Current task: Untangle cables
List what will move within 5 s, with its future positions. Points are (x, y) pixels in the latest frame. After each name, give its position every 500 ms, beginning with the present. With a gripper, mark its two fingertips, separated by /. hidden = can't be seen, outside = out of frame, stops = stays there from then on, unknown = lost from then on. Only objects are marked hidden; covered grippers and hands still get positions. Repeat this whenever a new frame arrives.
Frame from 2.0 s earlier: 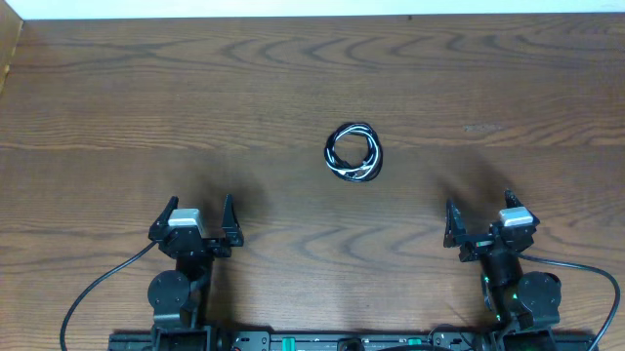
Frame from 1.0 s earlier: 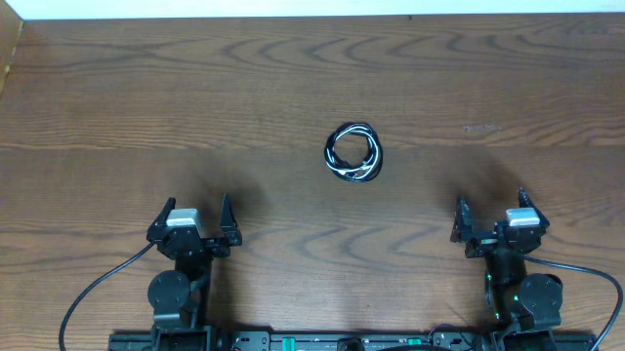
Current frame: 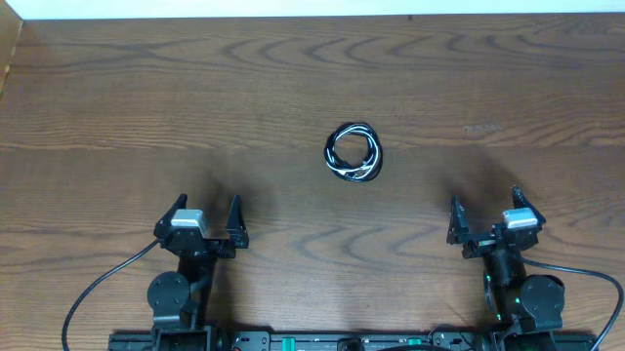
robot's left gripper: (185, 196)/(236, 199) (202, 190)/(251, 201) (227, 170)/(275, 193) (279, 121)/(316, 147) (272, 101)/(312, 128) (270, 118)/(309, 139) (297, 124)/(323, 139) (312, 127)/(336, 131) (313, 141)/(329, 140) (321, 153)/(327, 152) (337, 150)/(339, 150)
robot's right gripper: (454, 197)/(509, 188) (450, 197)/(503, 187) (447, 186)/(501, 170) (410, 149)/(454, 123) (396, 82)/(428, 57) (397, 101)/(428, 80) (387, 104)/(415, 87) (410, 99)/(434, 102) (419, 104)/(439, 107) (419, 107)/(439, 110) (406, 110)/(422, 112)

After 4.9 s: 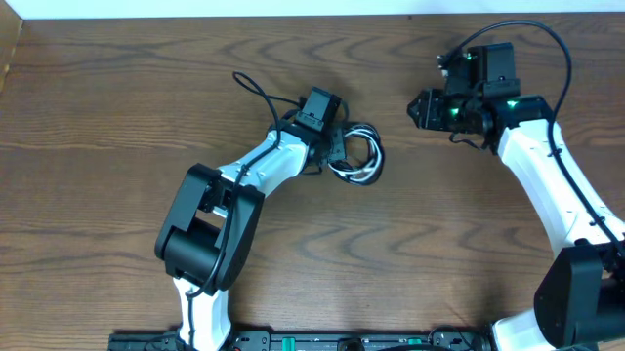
white cable: (356, 156) (365, 162) (366, 140) (362, 123) (359, 124) (357, 129) (359, 134) (385, 138) (402, 136) (394, 157) (390, 166)
black cable: (355, 154) (366, 159) (365, 141) (362, 126) (360, 126) (359, 131) (361, 135) (380, 139) (396, 145) (394, 162) (392, 168)
second black cable: (356, 154) (366, 161) (365, 143) (362, 128) (361, 129) (361, 134) (364, 138) (380, 141) (394, 146) (393, 163) (392, 169)
robot's left gripper: (332, 149)/(334, 149) (367, 144)/(368, 144) (363, 124)/(364, 124) (365, 101)/(366, 101) (356, 100)/(357, 99) (353, 105)/(354, 104) (314, 108)/(315, 107) (292, 136)/(296, 135) (290, 138)/(314, 136) (292, 138)/(315, 137) (330, 153)/(356, 153)
robot's right gripper: (409, 109)/(425, 111) (387, 118)/(400, 119) (398, 124)/(414, 126) (395, 125)/(415, 125) (381, 123)/(400, 131) (353, 127)/(368, 134) (385, 136)/(385, 136) (408, 137)/(408, 137) (417, 128)/(417, 128) (383, 147)/(410, 140) (436, 132)/(465, 138)

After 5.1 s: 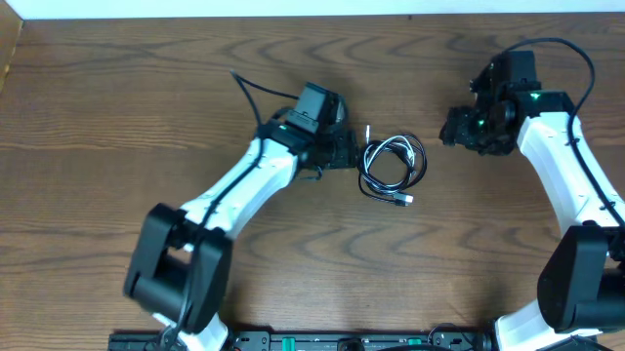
white cable: (390, 166) (390, 166) (391, 167) (387, 170) (377, 170) (367, 166) (356, 163) (353, 162) (351, 163) (349, 165) (344, 157)
black cable: (392, 168) (392, 168) (393, 168) (389, 170) (380, 169) (369, 166) (358, 162) (354, 161) (351, 161) (347, 162) (344, 156)
second black cable: (392, 169) (392, 169) (393, 169) (389, 172) (380, 172) (369, 168) (357, 165) (353, 164) (350, 165) (347, 166) (344, 160)
robot's left gripper: (335, 155)/(359, 154) (352, 162)/(373, 160) (355, 167)/(372, 165) (362, 168)/(364, 168) (359, 131)/(361, 131) (344, 130)/(345, 130) (346, 137)/(348, 136) (346, 136)/(347, 136) (346, 137)/(347, 136) (346, 137)/(348, 136) (350, 130)/(351, 130)
robot's right gripper: (441, 135)/(470, 141) (440, 138)/(469, 145) (439, 139)/(470, 146) (439, 141)/(470, 147) (414, 124)/(440, 126) (389, 121)/(411, 114) (369, 148)/(392, 129) (366, 151)/(375, 141) (364, 154)/(369, 148) (365, 163)/(367, 160) (355, 150)/(360, 147)

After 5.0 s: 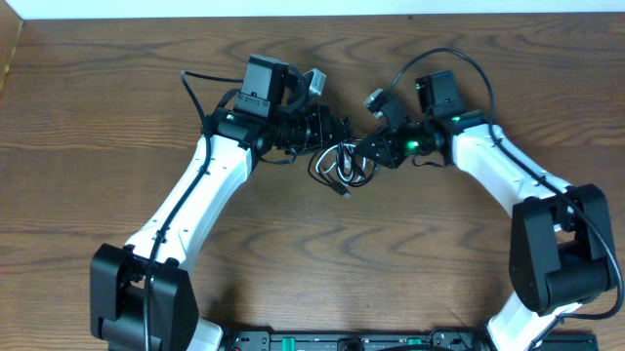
white cable: (343, 159) (367, 131) (330, 140) (331, 149) (348, 158) (354, 162) (352, 163) stops
black cable: (343, 158) (367, 129) (332, 124) (332, 131) (347, 142) (355, 147) (355, 149) (351, 150) (349, 154) stops
second black cable: (342, 162) (370, 133) (339, 137) (339, 144) (352, 152) (358, 157) (359, 160) (356, 160) stops
robot's left gripper: (349, 132)/(350, 132) (355, 109)/(356, 109) (305, 84)/(306, 84) (307, 85)/(308, 85) (344, 107)/(345, 107) (351, 117)/(352, 117) (345, 109)/(346, 109) (343, 107)/(344, 107) (340, 116)/(341, 116) (343, 121)/(344, 120) (346, 123)/(347, 123)
robot's right gripper: (355, 150)/(359, 147) (386, 142)/(394, 143) (460, 149)/(468, 152) (432, 124)/(444, 125) (386, 108)/(399, 96) (380, 118)/(389, 109) (374, 143)/(379, 142) (356, 158)/(359, 157) (351, 158)/(353, 157) (346, 143)/(348, 143) (336, 139)/(337, 139)

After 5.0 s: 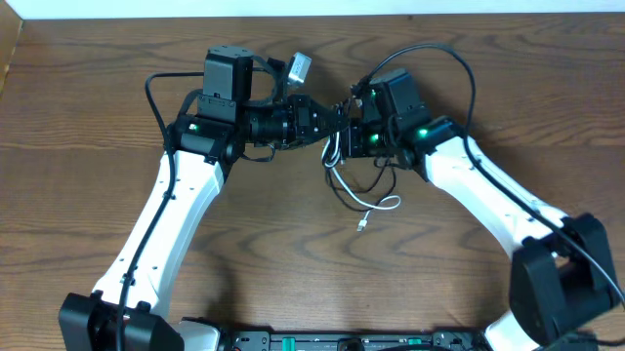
white cable: (350, 167) (390, 156) (411, 156) (393, 157) (374, 151) (353, 151) (347, 163) stops
black cable: (352, 156) (371, 138) (375, 148) (362, 163) (339, 103) (327, 61) (337, 73) (355, 98) (380, 107) (467, 101) (555, 94)
second black cable: (355, 165) (385, 146) (393, 153) (381, 166) (363, 153) (341, 147) (336, 156) stops
robot's left gripper: (346, 123)/(347, 123) (338, 112)/(338, 112) (333, 107)/(333, 107) (330, 135)/(332, 134) (324, 14)/(326, 15) outside (333, 8)/(334, 8) (369, 22)/(370, 22) (384, 33)/(385, 32) (374, 50)/(387, 43) (370, 57)/(387, 55)
robot's right gripper: (338, 140)/(338, 140) (388, 145)/(390, 146) (423, 148)/(433, 150) (410, 138)/(435, 139) (400, 142)/(426, 143) (393, 134)/(419, 132) (385, 116)/(400, 107) (370, 100)/(382, 79) (360, 71)/(364, 65) (406, 36)/(406, 36) outside

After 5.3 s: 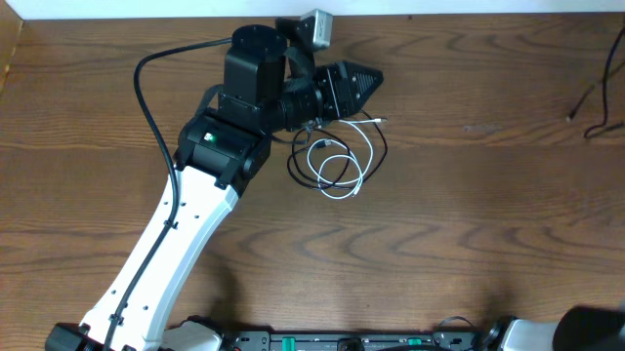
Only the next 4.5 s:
white cable: (345, 159) (345, 159) (345, 159) (345, 159) (345, 159) (345, 159) (344, 158) (344, 157) (333, 148) (322, 140)
black cable: (607, 90) (596, 52) (596, 64) (588, 83) stops
robot's left gripper: (363, 79)/(381, 78) (356, 101)/(375, 101) (356, 103)/(375, 102) (357, 103)/(375, 102) (357, 102)/(376, 102) (354, 125)/(373, 123) (361, 141)/(374, 137) (379, 117)/(381, 116) (373, 57)/(375, 57) outside
robot's right gripper: outside outside outside (623, 77)/(622, 107) outside (599, 60)/outside (551, 77)/(581, 110) (533, 99)/(563, 128) (486, 89)/(509, 104) (443, 95)/(462, 103)

